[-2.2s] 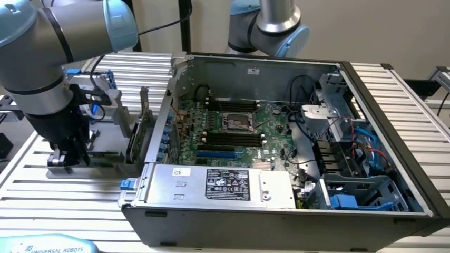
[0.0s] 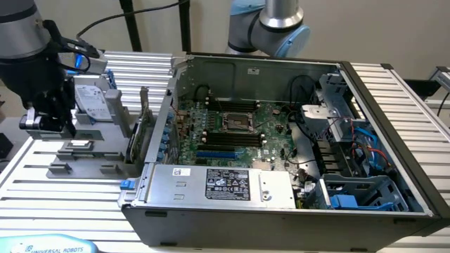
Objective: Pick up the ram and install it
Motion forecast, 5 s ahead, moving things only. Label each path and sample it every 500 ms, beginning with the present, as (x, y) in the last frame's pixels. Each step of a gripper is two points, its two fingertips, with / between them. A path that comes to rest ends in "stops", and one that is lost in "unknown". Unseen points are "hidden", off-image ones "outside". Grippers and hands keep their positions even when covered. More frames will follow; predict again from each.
green RAM stick: (65, 134) (71, 127) (76, 121) (82, 114) (93, 109) (104, 104) (117, 100) (131, 99) (145, 98) (159, 99) (173, 99)
gripper: (70, 134)/(69, 136) (70, 126)/(69, 128) (76, 119)/(75, 121) (87, 114)/(86, 115) (98, 108)/(97, 110) (110, 103)/(109, 105) (123, 99)/(123, 101) (137, 98)/(137, 99) (152, 97)/(151, 99) (165, 98)/(165, 99) (179, 98)/(178, 99)

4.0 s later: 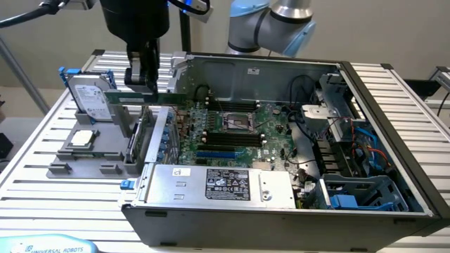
green RAM stick: (145, 98) (159, 99) (173, 99) (188, 99) (201, 99) (214, 100) (226, 99) (234, 95) (238, 91) (241, 89) (242, 88)
gripper: (152, 97)/(151, 99) (165, 98)/(165, 99) (179, 98)/(178, 99) (192, 98)/(192, 99) (205, 98)/(205, 100) (218, 98)/(218, 100) (231, 98)/(231, 100) (238, 95)/(238, 96) (242, 90)/(242, 91) (244, 87)/(244, 89) (245, 87)/(245, 88)

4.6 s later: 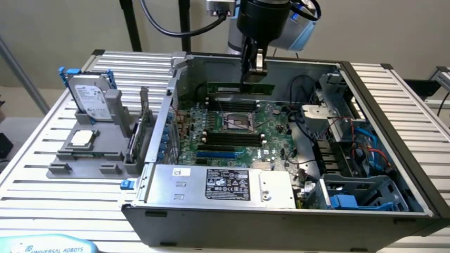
green RAM stick: (241, 89) (242, 88) (243, 87) (242, 88) (242, 89) (242, 89) (241, 92) (240, 96) (239, 100) (238, 103) (238, 107)
gripper: (244, 87)/(244, 88) (245, 86)/(245, 88) (246, 86)/(246, 87) (246, 86)/(246, 87) (246, 86)/(246, 87) (245, 87)/(246, 88) (245, 90)/(245, 92) (244, 94)/(244, 96) (243, 98)/(244, 100) (243, 102)/(243, 103) (242, 106)/(242, 107)

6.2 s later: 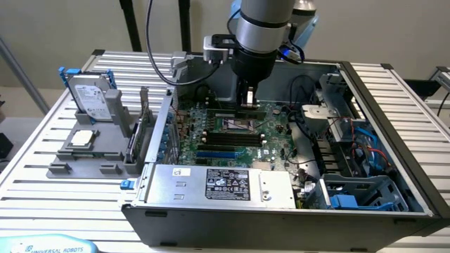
green RAM stick: (236, 115) (236, 118) (236, 122) (235, 126) (235, 129) (234, 131) (234, 133) stops
gripper: (239, 113)/(239, 115) (239, 117)/(239, 119) (238, 121)/(238, 122) (238, 124)/(238, 125) (238, 127)/(238, 129) (238, 130)/(238, 131) (238, 132)/(238, 134) stops

